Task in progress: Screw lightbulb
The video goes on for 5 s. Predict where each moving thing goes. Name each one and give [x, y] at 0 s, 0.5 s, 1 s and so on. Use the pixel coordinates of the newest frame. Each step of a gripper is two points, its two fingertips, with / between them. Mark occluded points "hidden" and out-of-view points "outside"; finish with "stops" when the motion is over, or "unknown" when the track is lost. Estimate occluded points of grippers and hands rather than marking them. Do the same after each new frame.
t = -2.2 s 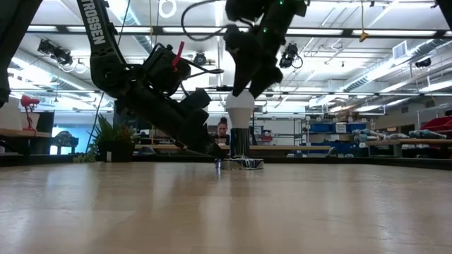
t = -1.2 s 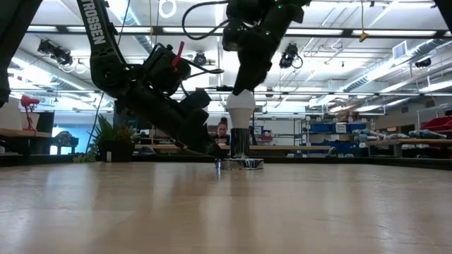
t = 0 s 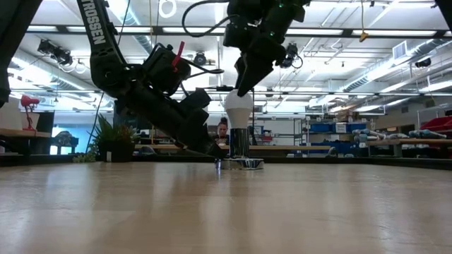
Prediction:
white lightbulb: [239, 109] [239, 109] [239, 109] [240, 109] [240, 109] [240, 109] [240, 109] [240, 109] [247, 109] [260, 109] [260, 109]
chrome lamp socket base: [239, 151] [239, 151] [239, 151] [239, 151] [239, 151] [239, 151] [239, 151] [239, 151] [246, 151] [259, 151] [260, 151]
robot's left gripper: [222, 159]/[222, 159] [222, 159]/[222, 159] [222, 159]/[222, 159] [222, 159]/[222, 159] [222, 159]/[222, 159] [222, 160]/[222, 160] [221, 160]/[222, 160] [222, 160]/[222, 160] [229, 163]/[229, 163] [244, 166]/[244, 166] [243, 166]/[244, 166]
robot's right gripper: [240, 97]/[235, 99] [232, 94]/[241, 102] [234, 80]/[232, 83] [238, 91]/[234, 95] [237, 94]/[237, 98] [229, 93]/[235, 98] [233, 68]/[233, 72] [243, 85]/[242, 90] [243, 84]/[241, 90] [260, 87]/[252, 93] [261, 94]/[254, 99]

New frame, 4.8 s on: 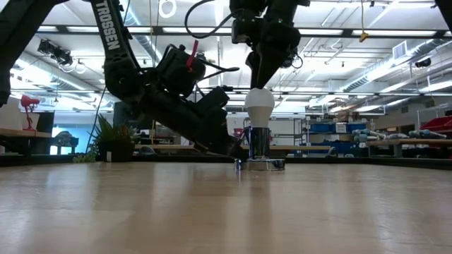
robot's right gripper: [259, 87]/[252, 93] [260, 98]/[255, 102] [252, 95]/[261, 102] [258, 88]/[250, 94] [261, 110]/[259, 113] [257, 108]/[267, 115] [257, 91]/[248, 95] [256, 99]/[251, 100] [247, 93]/[256, 99] [253, 84]/[245, 88] [257, 104]/[255, 107]

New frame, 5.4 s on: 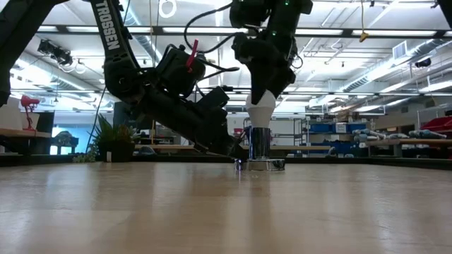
white lightbulb: [261, 109] [261, 109] [262, 109] [262, 109] [259, 109] [249, 109] stops
chrome lamp socket base: [260, 151] [260, 151] [260, 151] [260, 151] [259, 151] [249, 151] stops
robot's left gripper: [243, 166]/[243, 166] [243, 166]/[243, 166] [243, 167]/[243, 167] [243, 167]/[243, 167] [242, 167]/[243, 167] [235, 161]/[235, 161] [232, 160]/[232, 160] [232, 158]/[232, 158] [236, 154]/[236, 154] [239, 150]/[239, 150] [243, 135]/[243, 135]
robot's right gripper: [255, 105]/[266, 109] [256, 87]/[248, 91] [256, 104]/[249, 106] [249, 100]/[258, 104] [251, 59]/[255, 63] [266, 80]/[266, 80] [271, 79]/[271, 79] [276, 99]/[276, 99] [279, 108]/[279, 109] [279, 120]/[279, 120] [276, 115]/[276, 115]

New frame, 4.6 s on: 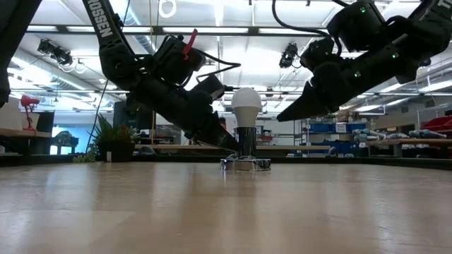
robot's left gripper: [240, 148]/[240, 148] [243, 129]/[243, 129] [242, 112]/[242, 112] [238, 119]/[238, 119] [236, 95]/[236, 95] [234, 77]/[234, 77] [212, 111]/[212, 111] [221, 129]/[221, 129] [227, 145]/[227, 145] [232, 141]/[232, 141] [226, 152]/[226, 152]
robot's right gripper: [278, 118]/[278, 118] [276, 114]/[276, 114] [277, 112]/[277, 112] [279, 116]/[279, 117] [279, 102]/[279, 102] [285, 84]/[285, 84] [297, 111]/[297, 111] [285, 97]/[286, 98] [266, 50]/[267, 55] [250, 49]/[257, 60] [243, 84]/[252, 88]

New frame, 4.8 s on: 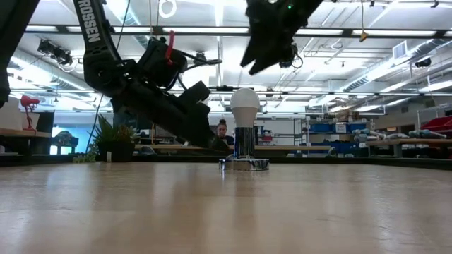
robot's left gripper: [228, 148]/[228, 148] [229, 157]/[229, 157] stops
robot's right gripper: [241, 66]/[250, 74] [240, 87]/[250, 93] [242, 102]/[253, 107] [252, 105]/[248, 107] [241, 90]/[248, 93] [238, 98]/[256, 106] [251, 109]/[254, 112] [253, 104]/[253, 105] [238, 98]/[253, 104] [244, 102]/[246, 104] [240, 86]/[240, 88]

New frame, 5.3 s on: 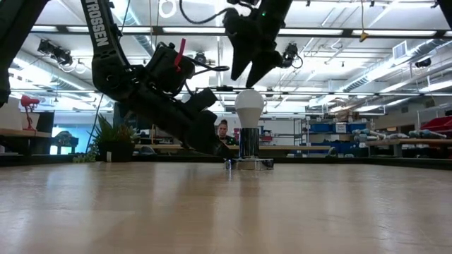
robot's right gripper: [233, 80]/[247, 88] [243, 104]/[252, 107] [253, 105]/[241, 103] [249, 90]/[252, 89] [238, 104]/[254, 106] [247, 107]/[246, 107] [242, 93]/[241, 93] [238, 102]/[253, 105] [249, 107]/[248, 108] [242, 95]/[236, 94] [238, 96]/[253, 100]

